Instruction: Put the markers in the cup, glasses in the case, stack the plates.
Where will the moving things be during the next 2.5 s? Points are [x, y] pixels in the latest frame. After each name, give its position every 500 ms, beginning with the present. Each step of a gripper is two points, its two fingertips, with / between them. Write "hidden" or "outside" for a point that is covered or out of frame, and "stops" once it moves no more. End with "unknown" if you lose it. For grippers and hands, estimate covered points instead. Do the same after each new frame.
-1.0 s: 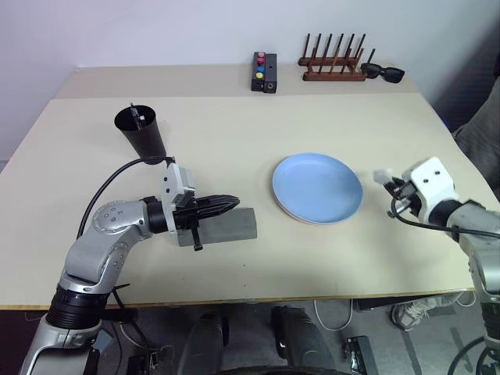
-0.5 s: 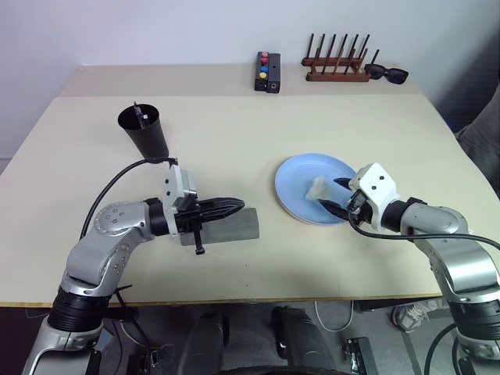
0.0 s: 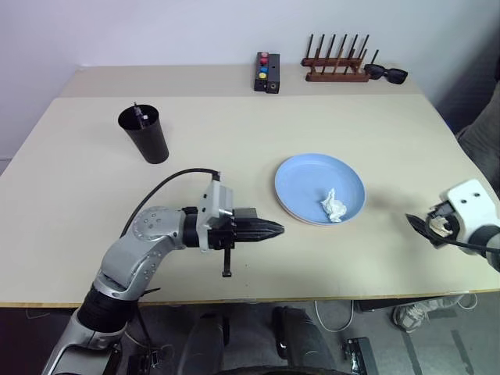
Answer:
crumpled white tissue: [441, 224] [442, 220] [399, 204] [312, 190] [309, 199] [309, 199]
left gripper: [284, 228]/[284, 230] [293, 237]/[293, 239] [282, 223]/[282, 225] [256, 198]/[256, 200] [228, 190]/[229, 192] [167, 206]/[168, 208]
right gripper: [405, 214]/[437, 206] [430, 225]/[448, 214] [401, 211]/[406, 207] [319, 195]/[327, 185] [338, 199]/[357, 178] [378, 212]/[398, 195]

